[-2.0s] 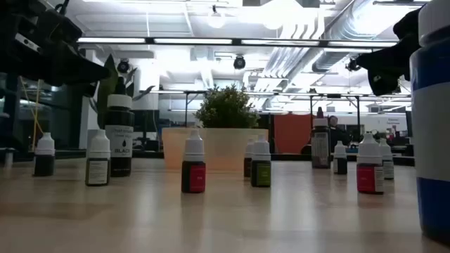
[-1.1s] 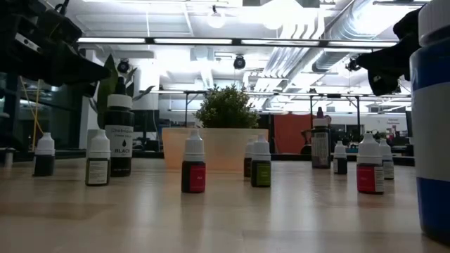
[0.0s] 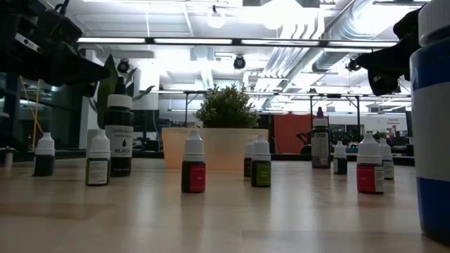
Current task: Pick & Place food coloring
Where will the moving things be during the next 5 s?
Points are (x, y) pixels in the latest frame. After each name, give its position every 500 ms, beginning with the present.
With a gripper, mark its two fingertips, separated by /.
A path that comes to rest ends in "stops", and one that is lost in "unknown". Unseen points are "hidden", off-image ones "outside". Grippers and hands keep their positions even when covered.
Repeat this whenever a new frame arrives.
robot's left gripper: (108, 78)/(108, 78) (108, 77)/(108, 77) (109, 56)/(109, 56) (115, 8)/(115, 7) (108, 8)/outside (86, 25)/(68, 16) (103, 30)/(65, 8) (115, 31)/(78, 16) (134, 57)/(96, 45) (142, 92)/(108, 83) (143, 99)/(110, 92)

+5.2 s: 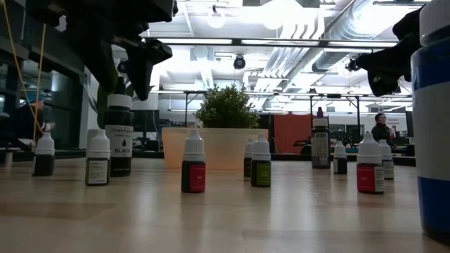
black food coloring bottle: (120, 131) (120, 131) (120, 131) (120, 131) (121, 130) (118, 127) (122, 101) (123, 47) (139, 16) (188, 32) (203, 60)
robot's left gripper: (143, 100)/(112, 93) (137, 106)/(110, 98) (134, 111)/(111, 103) (129, 109)/(111, 102) (130, 115)/(112, 109) (127, 114)/(116, 111) (131, 80)/(120, 75) (132, 11)/(112, 1) outside (195, 21)/(188, 20) (213, 39)/(210, 38)

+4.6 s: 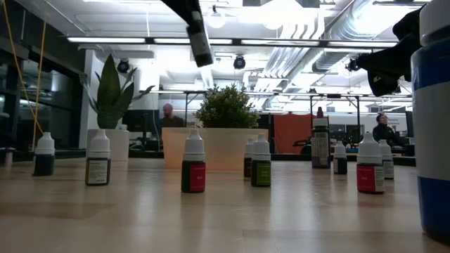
black food coloring bottle: (198, 37) (204, 66) (210, 95) (210, 121) (202, 133) (196, 139) (195, 142) stops
robot's left gripper: (201, 27)/(195, 26) (214, 44)/(212, 43) (214, 83)/(217, 82) (213, 99)/(220, 99) (201, 118)/(209, 118) (193, 121)/(201, 120) (196, 123)/(204, 123) (193, 123)/(205, 123) (205, 82)/(214, 81) (254, 16)/(258, 10) (289, 52)/(292, 46)

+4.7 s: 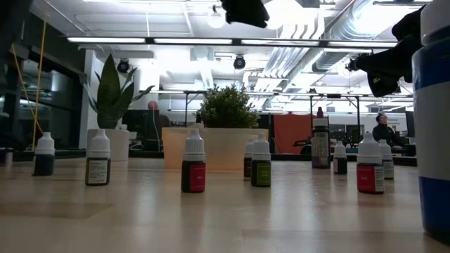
robot's left gripper: (269, 28)/(272, 21) (294, 65)/(296, 60) (309, 86)/(316, 81) (315, 96)/(321, 95) (309, 111)/(318, 110) (316, 118)/(326, 117) (317, 121)/(324, 119) (319, 122)/(327, 120) stops

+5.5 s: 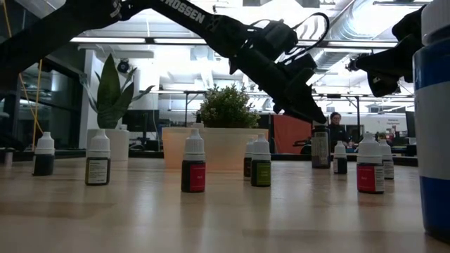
purple food coloring bottle: (321, 141) (321, 141) (322, 107) (300, 69) (260, 31) (243, 40) (243, 69) (237, 89) (229, 122) (213, 140) (211, 142)
robot's left gripper: (321, 123)/(324, 122) (321, 123)/(324, 122) (323, 98)/(326, 96) (305, 46)/(305, 43) (262, 6)/outside (254, 8)/outside (256, 49)/(254, 44) (242, 70)/(245, 68) (228, 105)/(234, 104) (214, 110)/(221, 110) (212, 114)/(219, 114)

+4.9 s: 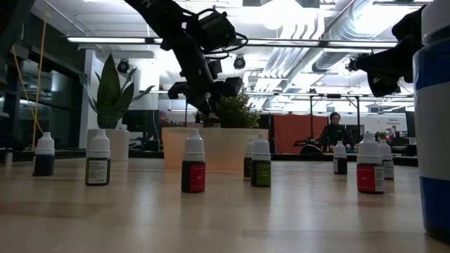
robot's left gripper: (212, 114)/(219, 114) (208, 120)/(215, 121) (209, 121)/(219, 121) (212, 115)/(222, 115) (220, 79)/(229, 78) (219, 57)/(223, 52) (157, 68)/(148, 62) (70, 95)/(45, 86) (63, 117)/(27, 105) (71, 129)/(28, 121) (65, 142)/(17, 136)

